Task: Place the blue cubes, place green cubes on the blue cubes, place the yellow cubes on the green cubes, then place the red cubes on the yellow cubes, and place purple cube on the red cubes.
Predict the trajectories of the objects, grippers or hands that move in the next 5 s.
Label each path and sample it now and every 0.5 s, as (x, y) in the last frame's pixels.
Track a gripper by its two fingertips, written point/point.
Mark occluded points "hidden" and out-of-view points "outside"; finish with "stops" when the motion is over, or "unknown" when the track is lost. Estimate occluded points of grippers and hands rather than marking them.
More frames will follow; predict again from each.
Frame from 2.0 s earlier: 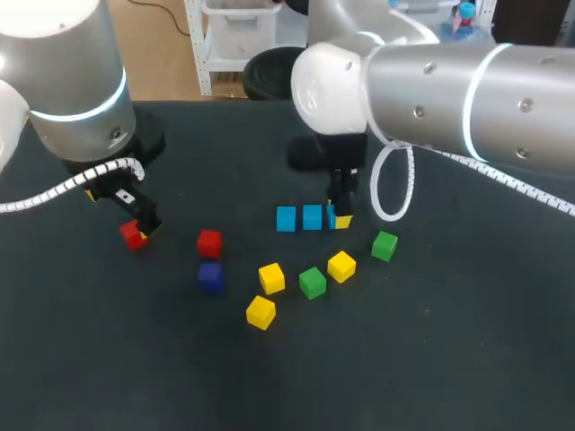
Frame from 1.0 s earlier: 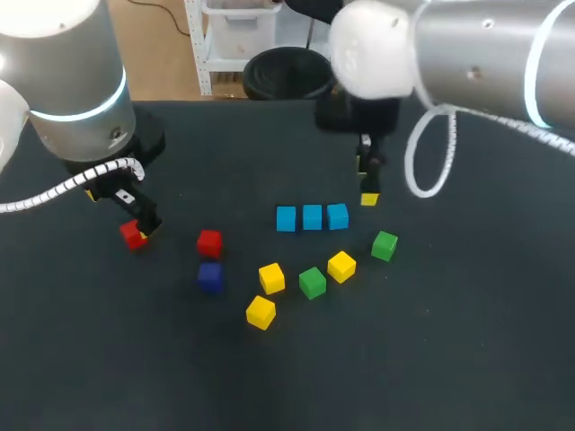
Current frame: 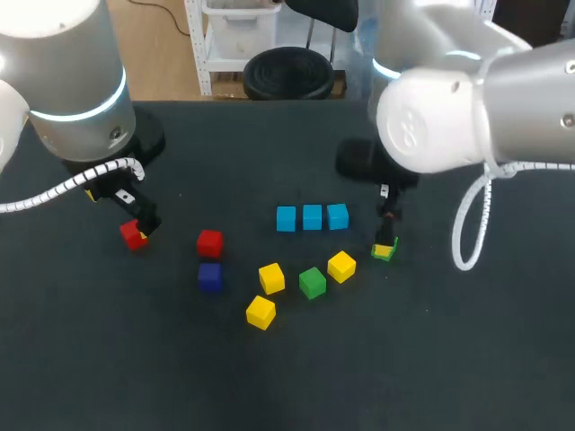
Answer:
green cube: (385, 246) (385, 246) (384, 246) (366, 222) (349, 202) (332, 202) stops
robot's right gripper: (383, 252)/(386, 218) (386, 266)/(391, 231) (386, 261)/(388, 240) (380, 243)/(381, 231) (349, 211)/(348, 198) (335, 211)/(333, 198) (331, 214)/(329, 202) (332, 215)/(329, 203) (331, 213)/(329, 201) (331, 213)/(329, 201) (333, 222)/(328, 191)

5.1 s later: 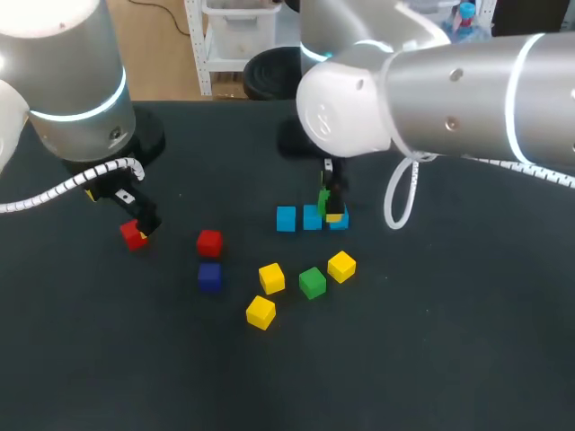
robot's left gripper: (99, 196)/(143, 231) (99, 196)/(143, 231) (99, 196)/(143, 231) (99, 196)/(143, 231) (99, 196)/(143, 231) (99, 196)/(143, 231) (99, 196)/(143, 231) (152, 178)/(194, 225) (188, 177)/(224, 226) (189, 176)/(225, 225) (197, 174)/(230, 224)
robot's right gripper: (333, 220)/(329, 186) (344, 212)/(339, 175) (370, 205)/(368, 175) (396, 208)/(399, 166) (388, 236)/(374, 193) (406, 212)/(405, 169) (415, 203)/(423, 162) (421, 197)/(429, 158) (423, 195)/(432, 156) (511, 193)/(523, 159) (531, 199)/(545, 165)

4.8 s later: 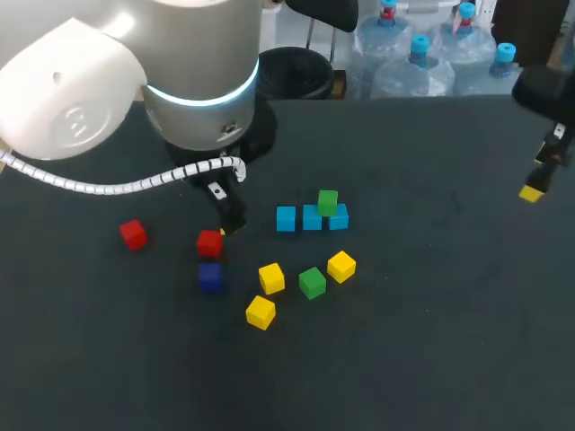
green cube: (313, 283) (313, 283) (313, 283) (313, 283) (313, 283) (313, 283) (313, 283) (309, 281) (303, 271) (289, 236) (282, 210)
robot's left gripper: (189, 176)/(225, 225) (256, 218)/(287, 270) (294, 245)/(330, 289) (291, 258)/(323, 299) (282, 255)/(313, 294) (287, 258)/(320, 295) (286, 260)/(319, 297) (290, 268)/(311, 293) (298, 267)/(308, 281) (266, 222)/(273, 238) (278, 203)/(283, 220)

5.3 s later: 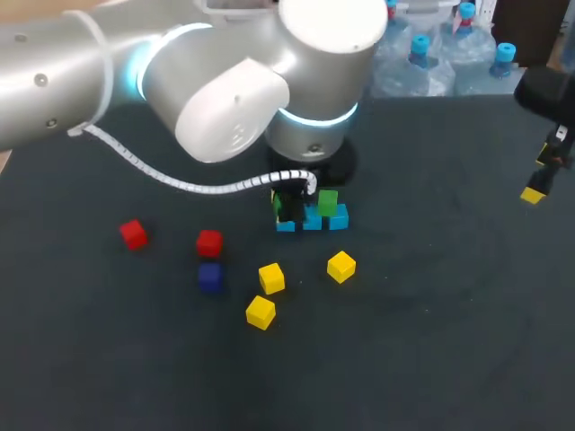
green cube: (287, 207) (298, 206) (304, 203) (303, 204) stops
robot's left gripper: (279, 200)/(283, 216) (293, 195)/(294, 211) (299, 198)/(301, 213) (299, 199)/(301, 214) (296, 201)/(298, 215) (295, 201)/(296, 215) (297, 202)/(298, 215) (296, 202)/(297, 216) (295, 203)/(296, 216) (294, 200)/(297, 219) (286, 190)/(295, 229)

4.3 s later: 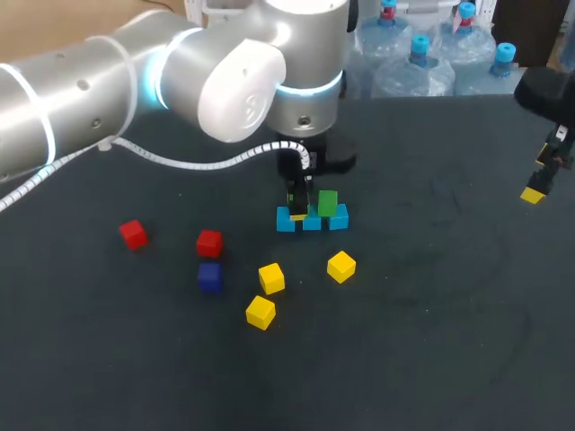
robot's left gripper: (295, 203)/(296, 216) (291, 193)/(298, 229) (265, 180)/(281, 219) (235, 185)/(256, 223) (188, 172)/(222, 206) (104, 219)/(157, 246) (103, 220)/(157, 249) (103, 219)/(157, 248) (62, 243)/(121, 259) (26, 247)/(86, 257) (23, 249)/(83, 261)
robot's right gripper: (530, 199)/(544, 164) (530, 199)/(544, 164) (530, 199)/(544, 164) (530, 199)/(544, 164) (530, 199)/(544, 164) (530, 199)/(544, 164) (503, 204)/(508, 165) (437, 270)/(416, 218) (431, 279)/(387, 236) (414, 278)/(367, 238) (355, 289)/(309, 253)

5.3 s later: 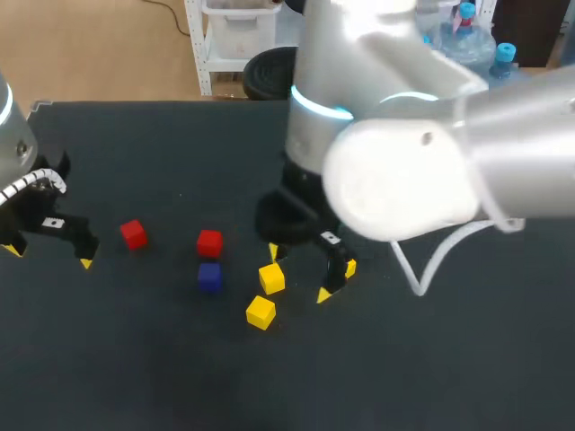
yellow cube: (271, 278) (271, 278) (271, 278) (271, 278) (271, 279) (277, 266) (316, 224) (335, 209) (338, 208) (337, 204) (333, 201)
robot's right gripper: (322, 296)/(281, 259) (302, 296)/(270, 258) (295, 296)/(267, 259) (286, 298)/(260, 263) (278, 289)/(269, 276) (281, 282)/(272, 270) (321, 231)/(314, 217) (343, 217)/(336, 202) (340, 222)/(332, 207) (339, 213)/(333, 198) (336, 215)/(331, 201)

